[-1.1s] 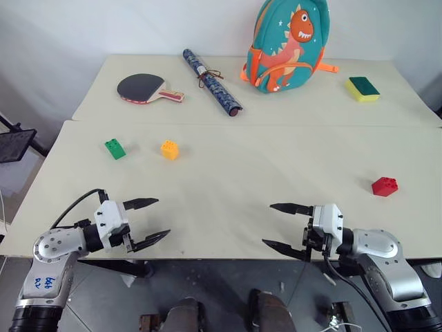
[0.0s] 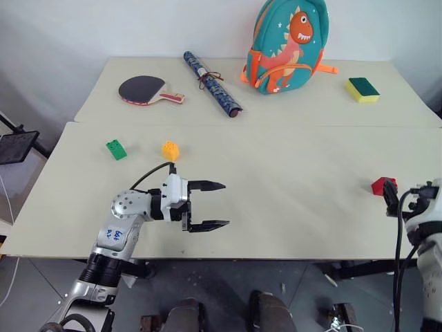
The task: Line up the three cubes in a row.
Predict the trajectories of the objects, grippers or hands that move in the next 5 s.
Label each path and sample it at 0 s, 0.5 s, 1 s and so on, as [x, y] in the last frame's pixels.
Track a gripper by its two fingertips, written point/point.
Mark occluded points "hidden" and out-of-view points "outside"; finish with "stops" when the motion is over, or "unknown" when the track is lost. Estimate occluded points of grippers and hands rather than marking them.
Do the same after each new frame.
red toy block: [385, 187] [376, 184] [329, 179] [270, 199] [271, 198] [271, 198] [271, 198] [270, 198] [269, 198] [271, 198] [274, 198]
green toy block: [115, 149] [115, 150] [112, 151] [113, 150] [111, 151] [113, 151] [113, 151] [122, 147] [130, 143] [166, 170] [219, 193]
left gripper: [226, 187]/[230, 222] [223, 193]/[227, 229] [214, 191]/[219, 226] [190, 192]/[199, 224] [144, 187]/[163, 209] [69, 193]/[99, 192] [101, 147]/[115, 143] [110, 145]/[124, 143] [119, 142]/[134, 142] [158, 165]/[168, 176] [216, 184]/[220, 198]
right gripper: [412, 188]/[385, 180] [388, 184]/[373, 185] [339, 176]/[328, 184] [275, 187]/[274, 205] [279, 177]/[278, 208] [290, 171]/[279, 202] [278, 171]/[268, 205] [281, 176]/[271, 209] [283, 182]/[274, 214] [297, 189]/[286, 221] [305, 199]/[293, 231]

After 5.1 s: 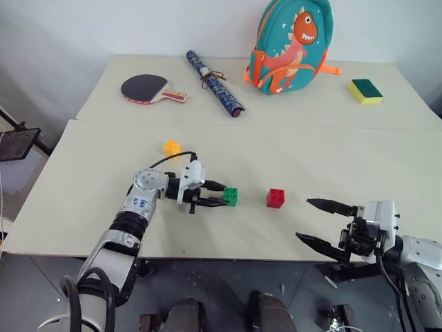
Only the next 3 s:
yellow toy block: [171, 150] [170, 150] [168, 151] [170, 150] [168, 150] [177, 168] [187, 191]
left gripper: [227, 188]/[230, 203] [173, 182]/[186, 194] [104, 178]/[131, 187] [126, 169]/[147, 175] [162, 142]/[176, 149] [174, 161]/[182, 172] [188, 182]/[190, 199]
right gripper: [307, 201]/[295, 233] [299, 185]/[285, 218] [289, 166]/[274, 199] [289, 174]/[274, 206] [290, 182]/[275, 214] [291, 186]/[278, 218] [292, 191]/[281, 224]

